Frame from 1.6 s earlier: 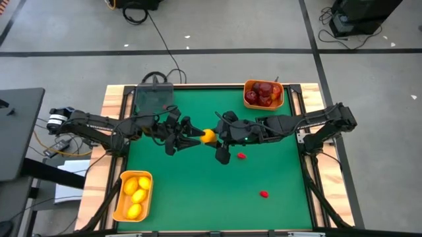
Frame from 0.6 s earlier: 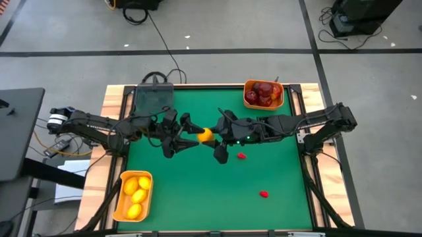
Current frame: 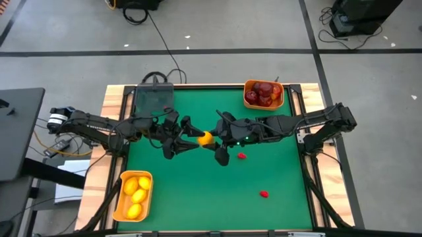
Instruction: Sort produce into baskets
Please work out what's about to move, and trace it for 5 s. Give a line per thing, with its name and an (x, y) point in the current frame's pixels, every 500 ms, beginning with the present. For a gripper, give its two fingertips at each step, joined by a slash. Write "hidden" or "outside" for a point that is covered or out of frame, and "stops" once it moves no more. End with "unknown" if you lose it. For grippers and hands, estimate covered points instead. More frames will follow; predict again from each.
orange-yellow lemon: (205, 139) (204, 138) (202, 137) (201, 136) (205, 135) (209, 133) (203, 132) (201, 129) (198, 125) (197, 122) (196, 120)
robot's left gripper: (207, 134)/(202, 145) (207, 130)/(204, 142) (207, 133)/(203, 144) (207, 131)/(201, 140) (205, 130)/(198, 139) (197, 128)/(189, 137) (198, 124)/(190, 134) (199, 123)/(191, 131) (202, 123)/(196, 136) (202, 123)/(197, 136) (200, 118)/(199, 127)
robot's right gripper: (203, 147)/(206, 136) (203, 155)/(204, 144) (201, 146)/(203, 134) (199, 144)/(201, 132) (199, 143)/(201, 131) (209, 141)/(209, 128) (203, 143)/(203, 130) (200, 140)/(201, 127) (197, 132)/(199, 120) (196, 128)/(197, 119) (200, 123)/(205, 113)

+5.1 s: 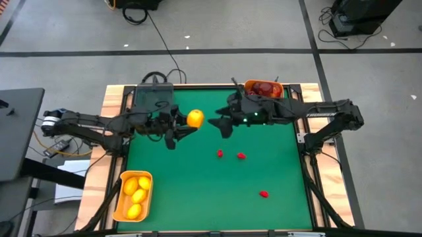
orange-yellow lemon: (195, 119) (179, 135) (163, 150) (147, 169) (137, 184) (139, 192) (142, 197) stops
robot's left gripper: (198, 120)/(197, 128) (175, 143)/(175, 148) (159, 154)/(162, 159) (139, 174)/(143, 179) (126, 185)/(131, 191) (120, 185)/(126, 195) (141, 175)/(146, 183) (162, 158)/(166, 165) (171, 154)/(173, 163) (181, 150)/(183, 159) (185, 142)/(187, 152)
robot's right gripper: (207, 122)/(214, 113) (227, 138)/(236, 128) (231, 153)/(238, 143) (237, 170)/(244, 160) (239, 174)/(245, 164) (236, 171)/(242, 163) (229, 161)/(234, 150) (215, 152)/(219, 143) (222, 148)/(228, 141) (228, 148)/(236, 142) (233, 161)/(240, 156)

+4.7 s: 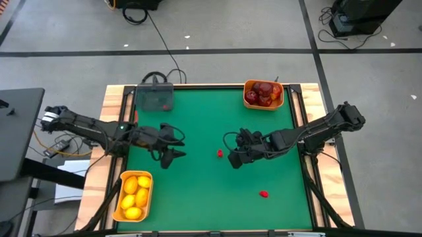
red strawberry: hidden hidden hidden (241, 156) (242, 156) (239, 153) (229, 147) (219, 141) (214, 137) stops
robot's left gripper: (185, 146)/(186, 155) (186, 139)/(189, 147) (188, 142)/(192, 151) (183, 151)/(187, 159) (183, 150)/(188, 157) (187, 151)/(192, 158) (195, 150)/(200, 155) (210, 142)/(212, 148) (213, 140)/(214, 145) stops
robot's right gripper: (230, 152)/(238, 146) (232, 165)/(239, 161) (233, 156)/(240, 150) (236, 165)/(241, 158) (240, 160)/(246, 153) (241, 159)/(244, 150) (240, 155)/(241, 153) (215, 142)/(215, 141) (210, 138)/(210, 136) stops

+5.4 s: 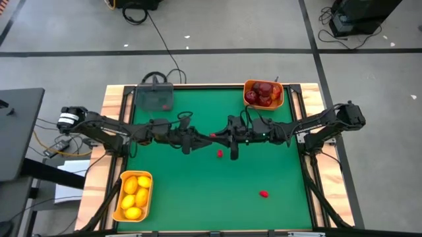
red strawberry: (213, 136) (213, 135) (212, 127) (213, 131) (215, 136) (216, 140) (215, 136) (215, 132) (216, 129) (214, 122) (199, 108)
robot's left gripper: (212, 139)/(212, 143) (211, 140)/(209, 143) (212, 130)/(211, 138) (211, 130)/(210, 142) (212, 134)/(211, 147) (211, 136)/(210, 149) (211, 127)/(212, 141) (217, 123)/(219, 139) (218, 121)/(220, 132) (217, 120)/(219, 129) (205, 108)/(208, 116)
robot's right gripper: (210, 138)/(210, 136) (209, 136)/(209, 134) (209, 123)/(209, 122) (209, 127)/(209, 126) (210, 135)/(209, 135) (210, 138)/(210, 138) (211, 132)/(210, 132) (211, 128)/(210, 127) (212, 126)/(211, 125) (210, 124)/(209, 123) (210, 116)/(210, 114)

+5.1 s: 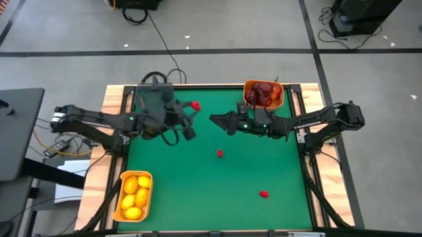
red strawberry: (196, 105) hidden hidden hidden hidden (150, 94) stops
robot's left gripper: (198, 102)/(202, 109) (167, 90)/(172, 95) (158, 93)/(165, 97) (161, 97)/(172, 102) (172, 102)/(181, 109) (180, 112)/(189, 118) (171, 109)/(178, 116) (171, 112)/(176, 123) (174, 110)/(181, 120) (181, 113)/(190, 118) (164, 110)/(171, 114)
robot's right gripper: (209, 117)/(210, 115) (210, 132)/(213, 130) (212, 144)/(216, 142) (220, 151)/(225, 147) (220, 148)/(225, 143) (215, 147)/(221, 144) (214, 144)/(220, 142) (217, 142)/(223, 139) (216, 152)/(220, 146) (218, 154)/(220, 146) (218, 158)/(220, 150)

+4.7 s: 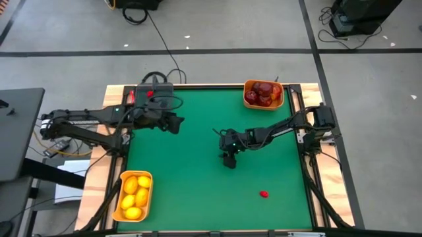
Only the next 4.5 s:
red strawberry: hidden hidden hidden hidden (228, 161) (224, 158) (217, 146) (213, 134) (210, 128) (207, 122)
robot's left gripper: (177, 114)/(185, 118) (162, 111)/(169, 114) (160, 115)/(167, 120) (183, 129)/(187, 137) (199, 139)/(202, 148) (203, 140)/(206, 148) (208, 140)/(211, 146) (208, 129)/(213, 135) (210, 129)/(214, 136) (210, 125)/(212, 127)
robot's right gripper: (219, 157)/(220, 149) (218, 157)/(220, 150) (218, 154)/(218, 154) (220, 157)/(220, 154) (230, 166)/(231, 156) (229, 163)/(230, 159) (217, 147)/(217, 147) (215, 138)/(215, 137) (213, 137)/(213, 136) (212, 137)/(213, 134)

